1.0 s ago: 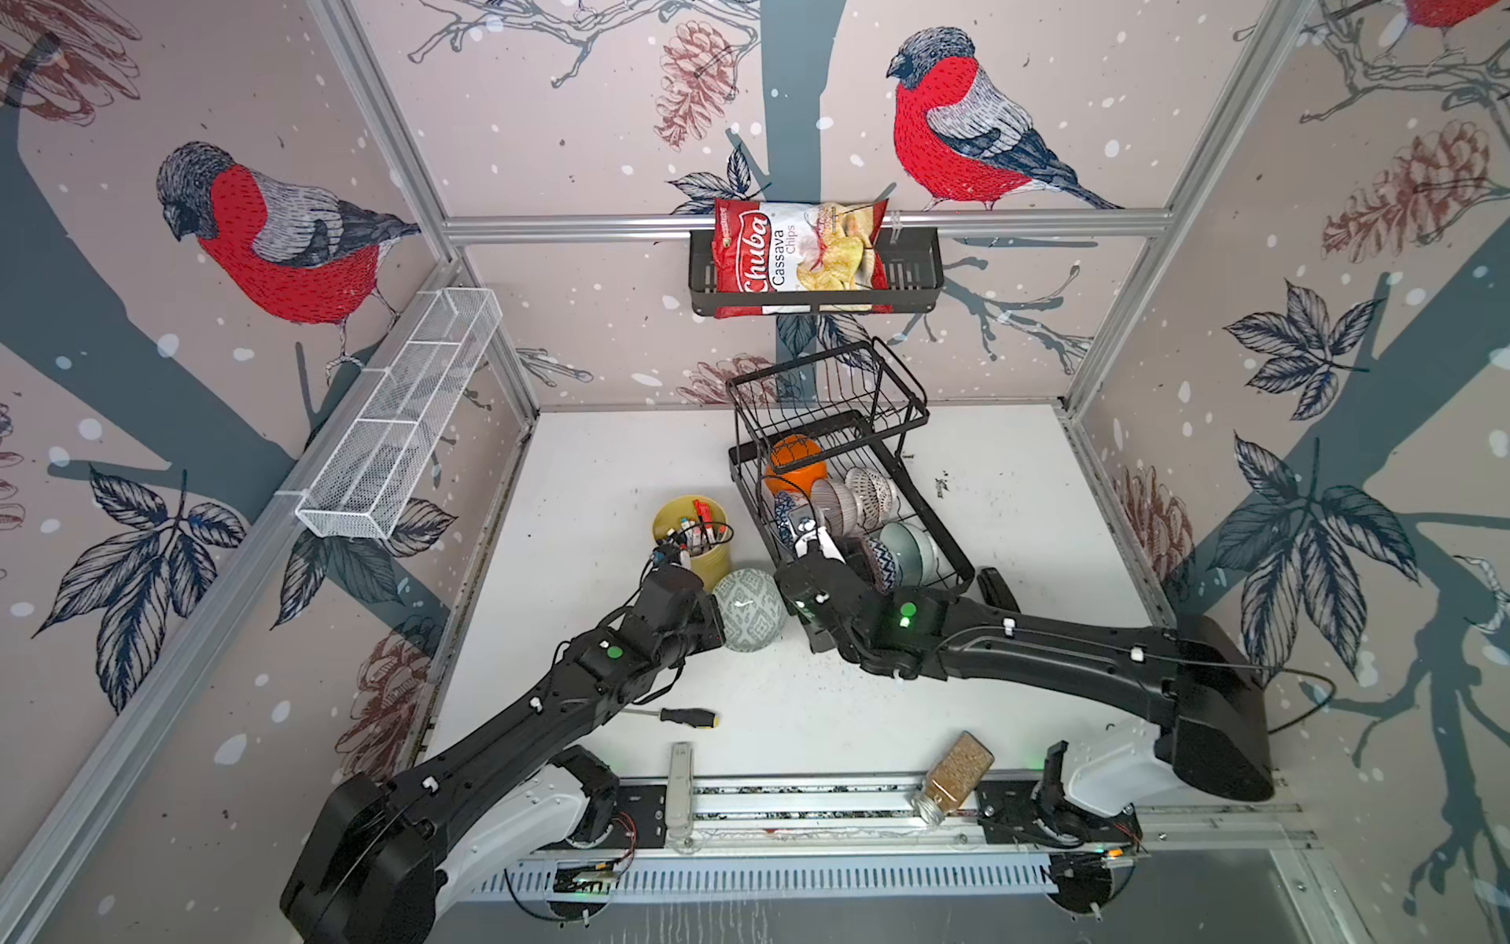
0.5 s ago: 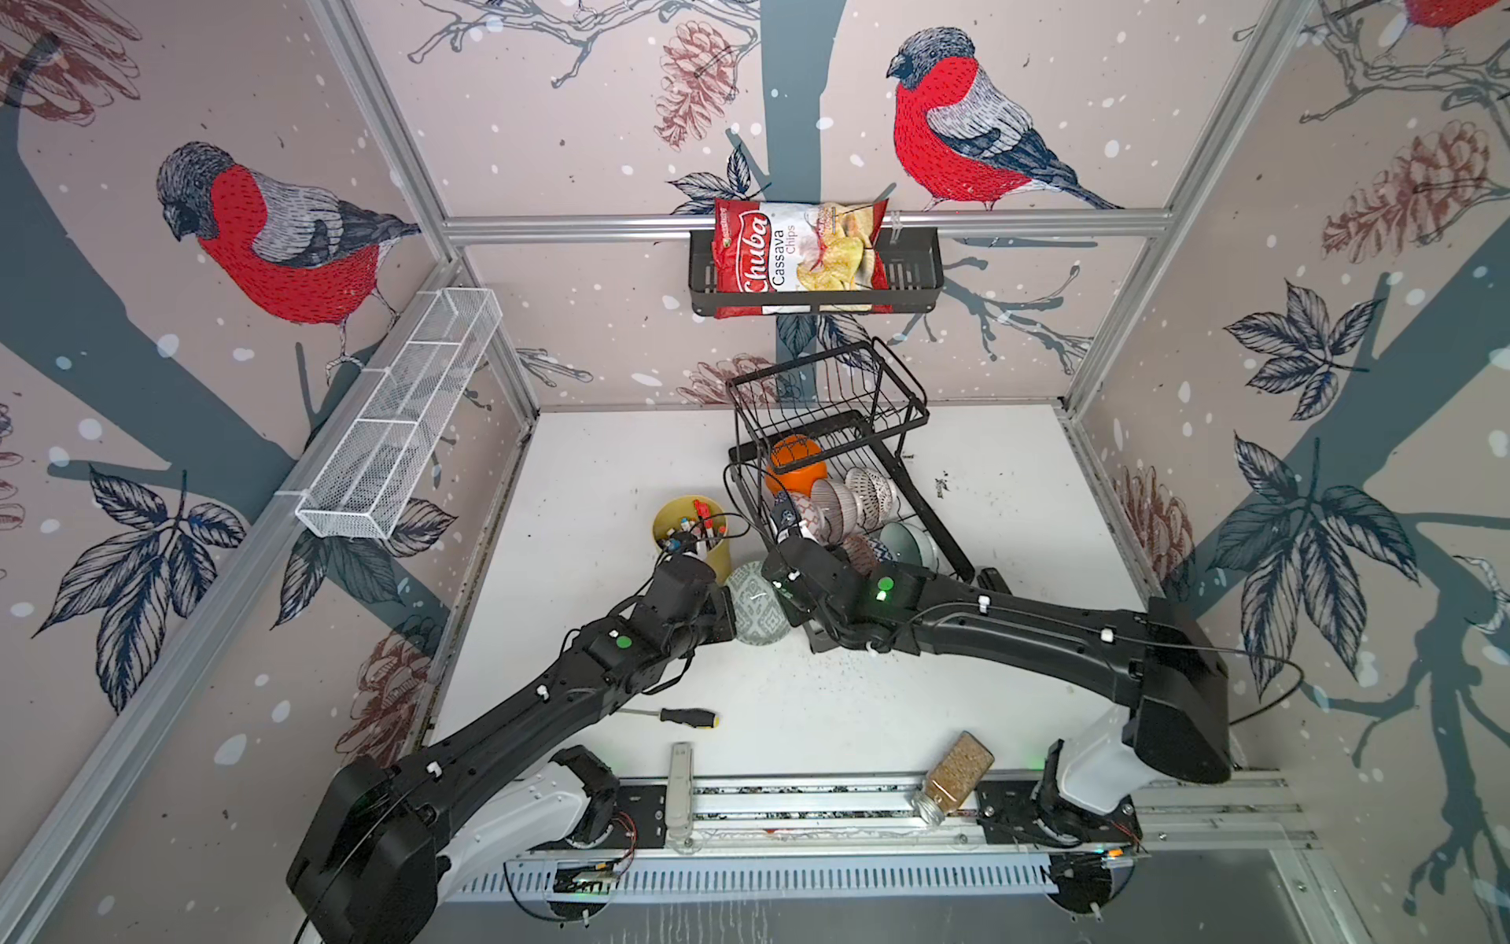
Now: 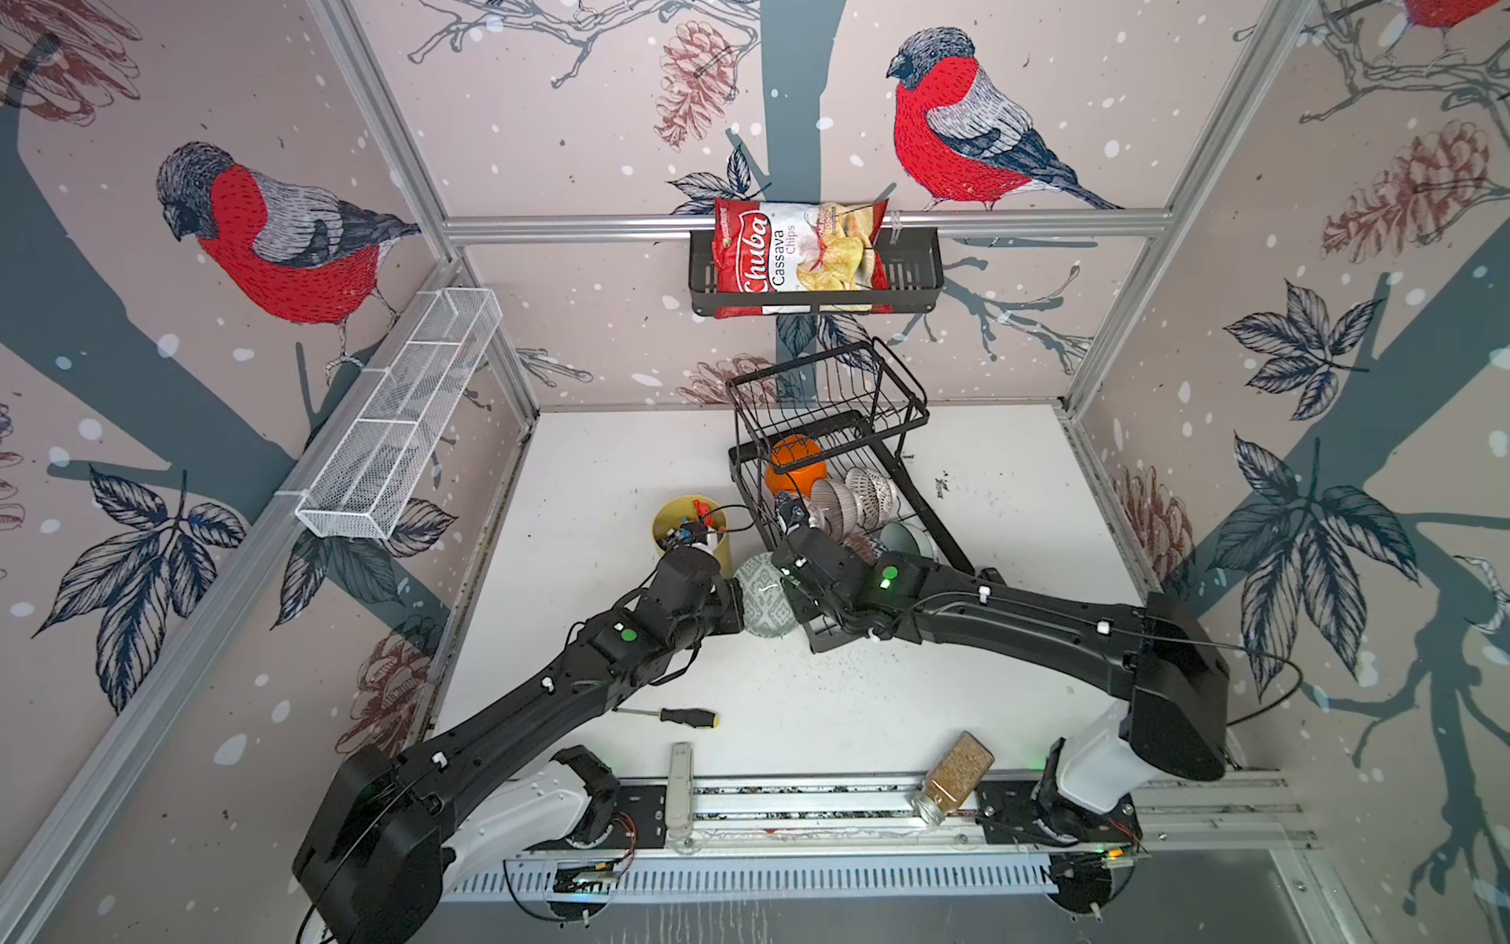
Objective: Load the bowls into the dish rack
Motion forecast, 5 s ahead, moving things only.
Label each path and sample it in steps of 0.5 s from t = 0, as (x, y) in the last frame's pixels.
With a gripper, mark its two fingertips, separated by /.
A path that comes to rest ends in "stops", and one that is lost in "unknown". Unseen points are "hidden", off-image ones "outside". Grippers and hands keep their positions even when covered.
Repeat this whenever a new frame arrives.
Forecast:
robot's left gripper: (738, 592)/(741, 592) (742, 587)/(746, 587) (722, 586)/(769, 582) (718, 586)/(768, 584) (707, 584)/(756, 582) (692, 579)/(741, 575) (692, 578)/(741, 574) (690, 576)/(738, 572) (681, 574)/(731, 570) (663, 572)/(715, 565) (660, 572)/(713, 565)
robot's right gripper: (793, 575)/(812, 565) (803, 570)/(807, 568) (824, 564)/(829, 562) (861, 550)/(865, 549) (860, 554)/(863, 552) (855, 560)/(857, 558) stops

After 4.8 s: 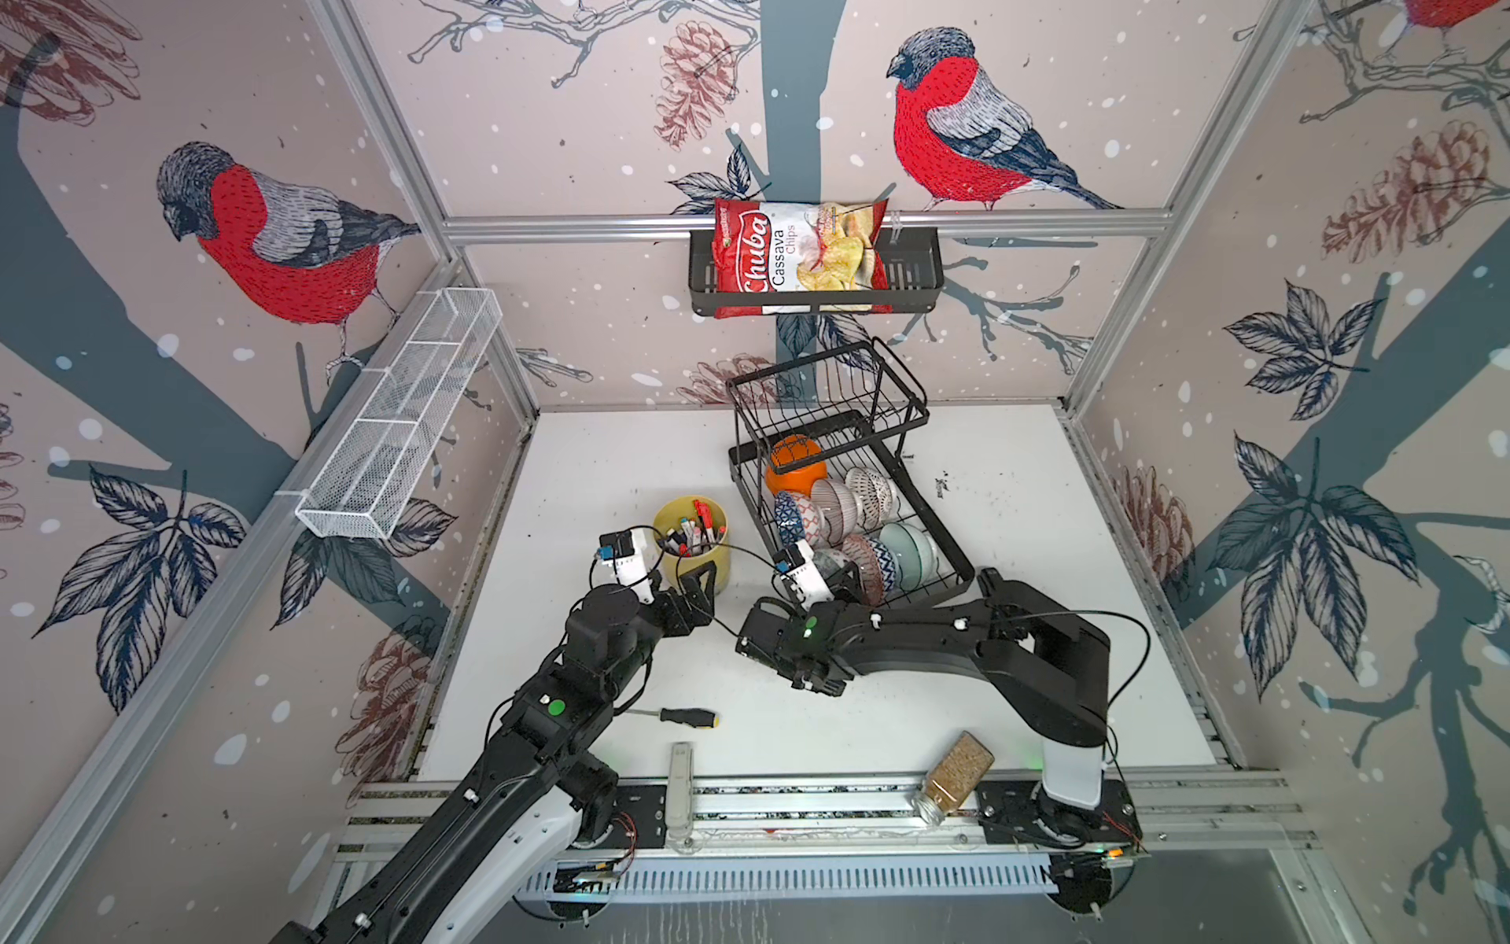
robot's left gripper: (661, 572)/(713, 565) (660, 572)/(712, 565) (659, 572)/(712, 566) (658, 571)/(711, 565) (658, 571)/(710, 565) (657, 572)/(710, 565) (620, 561)/(675, 542) (554, 575)/(610, 540) (534, 583)/(588, 548) (533, 576)/(587, 544) (555, 557)/(612, 537)
robot's right gripper: (850, 568)/(853, 566) (854, 559)/(857, 558) (854, 565)/(856, 564) (840, 572)/(852, 565) (818, 585)/(847, 565) (810, 572)/(852, 550) (821, 531)/(883, 514) (971, 496)/(1037, 509) (1011, 538)/(1071, 557) (1012, 521)/(1071, 542) (1004, 523)/(1063, 536)

